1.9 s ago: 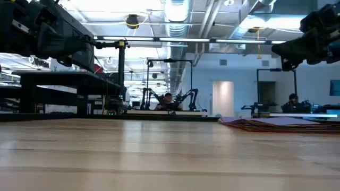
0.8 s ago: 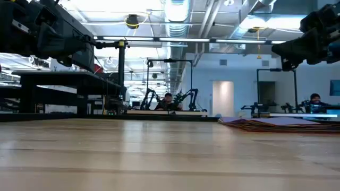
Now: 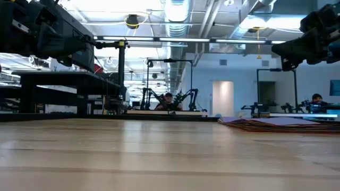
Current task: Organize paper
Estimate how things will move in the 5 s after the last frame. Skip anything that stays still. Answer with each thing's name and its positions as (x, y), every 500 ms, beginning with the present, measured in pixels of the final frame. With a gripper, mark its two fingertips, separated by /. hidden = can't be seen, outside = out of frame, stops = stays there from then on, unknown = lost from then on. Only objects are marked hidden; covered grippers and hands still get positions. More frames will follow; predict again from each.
purple paper sheet: (270, 121) (270, 121) (270, 121) (270, 121) (270, 121) (269, 121) (261, 121) (256, 120) (249, 120) (237, 120) (227, 120)
yellow paper sheet: hidden hidden hidden hidden hidden hidden (270, 121) (270, 121) (263, 121) (252, 121) (248, 121)
stack of colored paper: (283, 126) (283, 126) (283, 126) (283, 126) (283, 126) (283, 126) (276, 126) (272, 126) (265, 126) (251, 126) (245, 126)
left gripper: (86, 47)/(85, 44) (99, 33)/(98, 31) (171, 39)/(168, 38) (232, 55)/(230, 54) (246, 91)/(244, 90) (244, 119)/(244, 118) (221, 124)/(223, 122) (212, 123)/(215, 121) (205, 123)/(208, 122) (195, 122)/(198, 121) (185, 122)/(189, 121)
right gripper: (272, 50)/(273, 47) (272, 50)/(273, 47) (271, 50)/(272, 47) (268, 47)/(270, 45) (282, 76)/(285, 75) (291, 95)/(294, 94) (299, 102)/(303, 102) (311, 117)/(315, 116) (316, 125)/(321, 124) (300, 122)/(304, 122) (288, 122)/(292, 121)

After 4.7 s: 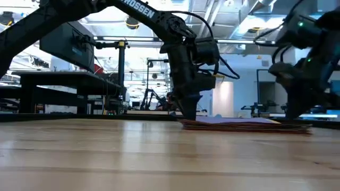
purple paper sheet: (233, 120) (223, 120) (213, 120) (204, 120) (184, 121) (156, 123) (130, 123) (106, 122) (82, 121) (73, 120) (71, 120)
left gripper: (191, 121)/(194, 120) (182, 122)/(185, 121) (180, 122)/(183, 120) (207, 117)/(209, 116) (197, 118)/(199, 116) (163, 122)/(165, 120) (137, 124)/(139, 123) (122, 124)/(124, 123) (106, 124)/(109, 123) (100, 123)/(102, 122) (110, 113)/(112, 112)

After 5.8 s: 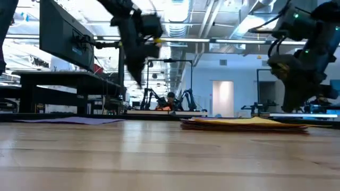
yellow paper sheet: (252, 121) (252, 121) (252, 121) (252, 121) (254, 122) (256, 121) (259, 117) (250, 97) (187, 80) (151, 88) (158, 115)
left gripper: (140, 87)/(141, 86) (184, 98)/(186, 96) (195, 116)/(197, 114) (197, 120)/(199, 119) (198, 120)/(200, 119) (199, 120)/(201, 119) (199, 116)/(202, 114) (177, 83)/(179, 81) (147, 64)/(150, 62) (128, 52)/(130, 51) (125, 53)/(127, 52)
right gripper: (284, 111)/(290, 112) (286, 116)/(300, 119) (283, 120)/(300, 122) (276, 110)/(291, 113) (282, 116)/(296, 119) (280, 117)/(294, 119) (283, 113)/(289, 113) (267, 79)/(270, 79) (219, 61)/(222, 62) (186, 70)/(189, 71) (182, 101)/(186, 102)

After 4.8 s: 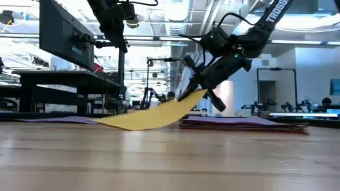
yellow paper sheet: (155, 115) (162, 115) (156, 116) (150, 117) (144, 119) (139, 122) (140, 122) (143, 123) stops
purple paper sheet: (237, 121) (237, 121) (237, 121) (237, 121) (237, 121) (237, 121) (242, 121) (267, 122) (275, 122) (277, 122) (281, 124)
stack of colored paper: (245, 126) (245, 126) (245, 126) (245, 126) (245, 126) (245, 126) (250, 126) (278, 126) (285, 126) stops
left gripper: (125, 53)/(127, 52) (124, 54)/(126, 53) (125, 53)/(126, 52) (125, 53)/(127, 52) (126, 53)/(127, 51) (126, 53)/(128, 51) (126, 53)/(128, 52) (121, 57)/(124, 56) (171, 83)/(173, 82) (219, 114)/(221, 112) (237, 131)/(240, 129)
right gripper: (178, 100)/(184, 101) (186, 102)/(190, 103) (183, 102)/(186, 106) (179, 101)/(182, 108) (177, 100)/(183, 107) (187, 100)/(196, 104) (218, 116)/(221, 116) (250, 121)/(253, 121) (270, 108)/(278, 110) (280, 104)/(290, 107) (277, 116)/(285, 120)

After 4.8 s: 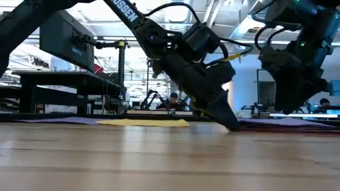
purple paper sheet: (278, 123) (284, 125) (284, 124) (285, 124) (287, 126) (286, 125) (284, 126) (277, 129) (269, 130) (265, 123) (249, 96)
left gripper: (236, 131)/(239, 128) (238, 131)/(241, 129) (232, 117)/(234, 114) (235, 100)/(237, 97) (245, 89)/(248, 86) (247, 99)/(250, 95) (261, 88)/(264, 85) (259, 122)/(263, 118) (259, 135)/(263, 132) (256, 120)/(259, 117) (241, 60)/(243, 57)
right gripper: (277, 111)/(286, 114) (278, 124)/(284, 130) outside outside outside outside outside outside (310, 126)/(326, 136) (308, 118)/(322, 126) (293, 72)/(296, 73)

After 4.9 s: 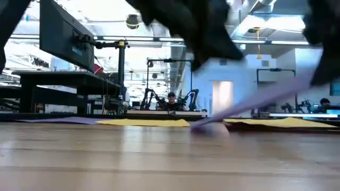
purple paper sheet: (258, 102) (215, 74) (158, 57) (111, 53) (79, 73) (84, 57) (57, 85) (78, 101) (92, 103) (88, 97) (84, 102)
right gripper: (311, 84)/(314, 85) (222, 22)/(224, 24) (147, 16)/(149, 18) (102, 14)/(103, 16) (81, 28)/(82, 31) (92, 16)/(94, 18) (72, 49)/(73, 51) (84, 72)/(87, 74) (95, 79)/(97, 81) (84, 70)/(87, 72) (83, 77)/(86, 79)

